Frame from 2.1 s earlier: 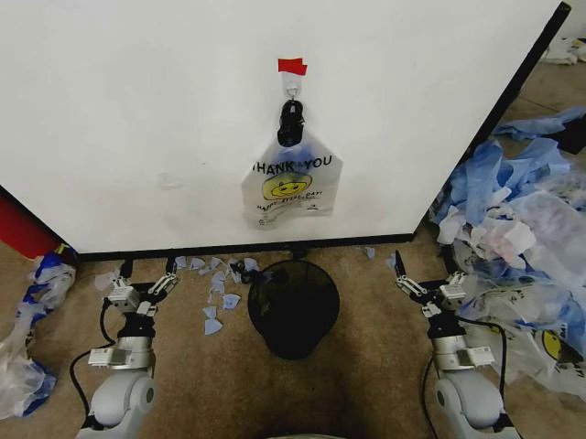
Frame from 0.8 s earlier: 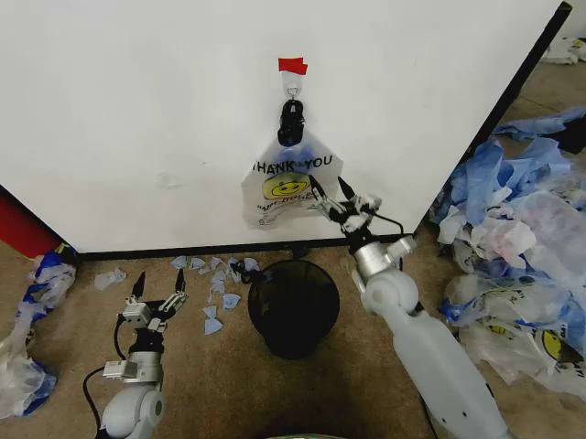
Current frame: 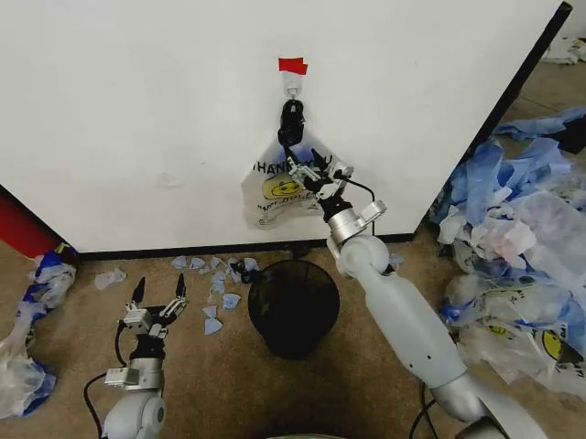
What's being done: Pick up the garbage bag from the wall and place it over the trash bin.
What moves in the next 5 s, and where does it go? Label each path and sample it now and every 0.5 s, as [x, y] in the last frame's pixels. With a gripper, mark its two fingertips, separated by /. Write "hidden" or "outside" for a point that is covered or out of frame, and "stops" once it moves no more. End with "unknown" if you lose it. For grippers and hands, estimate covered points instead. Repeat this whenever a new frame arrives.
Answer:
robot's right gripper: [312, 148]/[289, 146] [299, 148]/[276, 146] [294, 140]/[271, 137] [292, 134]/[268, 132] [287, 133]/[273, 132] [283, 136]/[283, 136] [292, 146]/[292, 146] [303, 169]/[303, 169] [310, 199]/[310, 199] [316, 226]/[316, 226] [314, 243]/[314, 243]

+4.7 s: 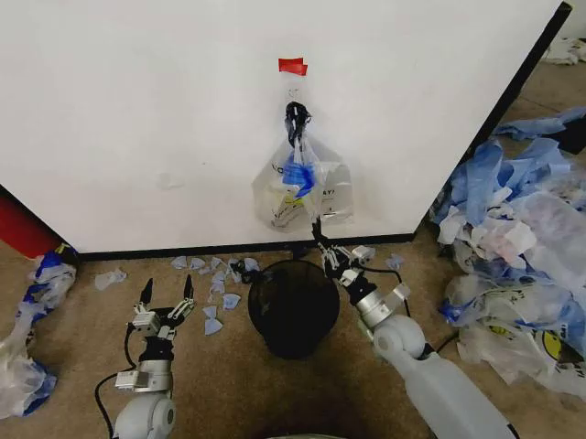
robot's left gripper: [151, 280]/[187, 276] [149, 280]/[185, 276] [151, 279]/[186, 275] [149, 279]/[185, 275] [147, 280]/[183, 275] [146, 281]/[182, 277] [144, 280]/[180, 275] [143, 270]/[181, 266] [159, 238]/[199, 238] [183, 231]/[223, 243] [183, 219]/[220, 238]
robot's right gripper: [315, 233]/[315, 233] [316, 248]/[316, 248] [317, 259]/[317, 259] [315, 270]/[315, 271] [315, 273]/[315, 273] [315, 246]/[315, 246] [318, 235]/[318, 235] [321, 232]/[321, 232] [341, 236]/[341, 236] [336, 232]/[336, 232] [312, 233]/[312, 233]

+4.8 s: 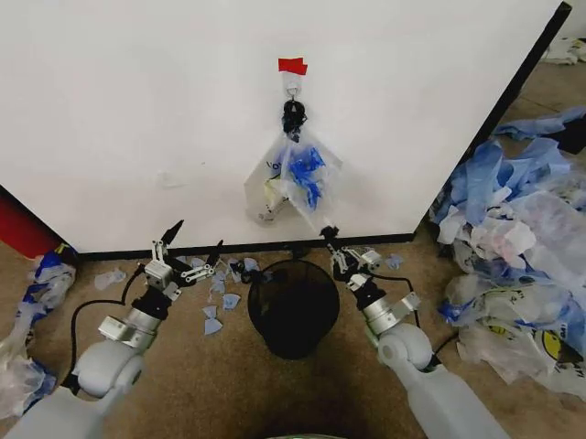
robot's left gripper: [183, 224]/[221, 242] [182, 228]/[219, 245] [186, 224]/[222, 241] [230, 208]/[261, 231] [253, 184]/[282, 210] [279, 181]/[306, 207] [287, 179]/[313, 204] [288, 186]/[312, 210] [271, 192]/[295, 215] [279, 173]/[307, 198] [246, 192]/[276, 209]
robot's right gripper: [328, 233]/[328, 233] [307, 227]/[307, 227] [318, 228]/[318, 228] [321, 228]/[321, 228] [322, 228]/[322, 228] [328, 226]/[328, 226] stops

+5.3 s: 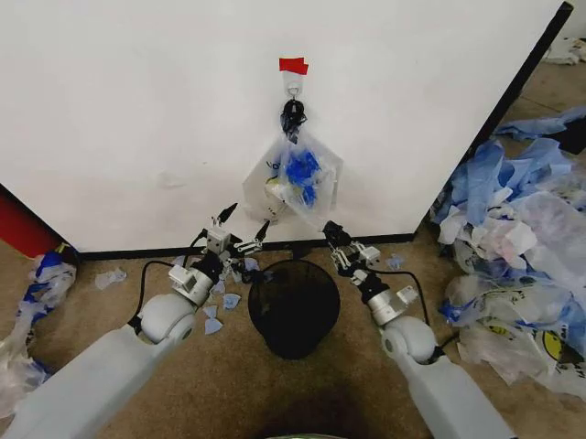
robot's left gripper: [235, 206]/[265, 221] [228, 219]/[259, 234] [222, 227]/[253, 241] [221, 229]/[252, 243] [221, 232]/[252, 247] [223, 235]/[253, 249] [224, 241]/[254, 256] [226, 245]/[256, 260] [228, 251]/[258, 266] stops
robot's right gripper: [340, 230]/[329, 234] [359, 201]/[327, 218] [340, 171]/[307, 191] [335, 168]/[303, 189] [328, 170]/[297, 190] [328, 174]/[311, 185] [320, 183]/[319, 183] [340, 178]/[340, 178] [347, 183]/[339, 187] [355, 178]/[327, 191] [349, 170]/[314, 189]

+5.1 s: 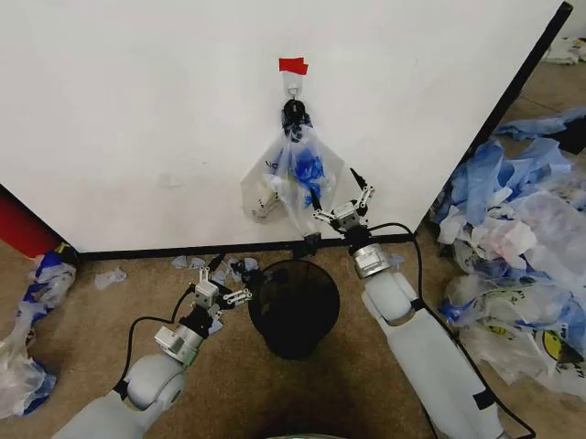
robot's left gripper: [226, 253]/[257, 268] [227, 255]/[258, 270] [228, 255]/[258, 270] [227, 257]/[257, 272] [228, 257]/[258, 272] [228, 259]/[259, 275] [231, 258]/[262, 273] [234, 234]/[267, 252] [235, 186]/[272, 210] [288, 165]/[321, 195] [318, 163]/[347, 194]
robot's right gripper: [350, 170]/[315, 189] [333, 178]/[301, 199] [331, 169]/[300, 190] [335, 170]/[306, 189] [326, 175]/[315, 183] [331, 178]/[330, 178] [366, 174]/[365, 174] [366, 177]/[366, 177] [359, 175]/[359, 175] stops

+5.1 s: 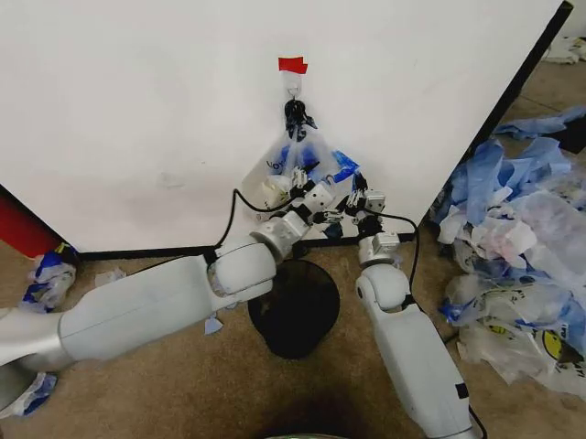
robot's left gripper: [318, 164]/[347, 195] [308, 166]/[332, 195] [298, 161]/[321, 190] [301, 170]/[324, 200] [300, 169]/[322, 198] [306, 172]/[324, 195] [312, 179]/[318, 186] [307, 185]/[308, 185] [289, 180]/[289, 180] [274, 204]/[275, 204] [267, 196]/[267, 197]
robot's right gripper: [359, 173]/[359, 173] [357, 174]/[356, 174] [356, 175]/[356, 175] [355, 174]/[355, 174] [354, 172]/[354, 172] [356, 172]/[355, 172] [355, 171]/[355, 171] [354, 172]/[354, 172] [355, 176]/[355, 176] [352, 180]/[352, 180] [350, 182]/[350, 182]

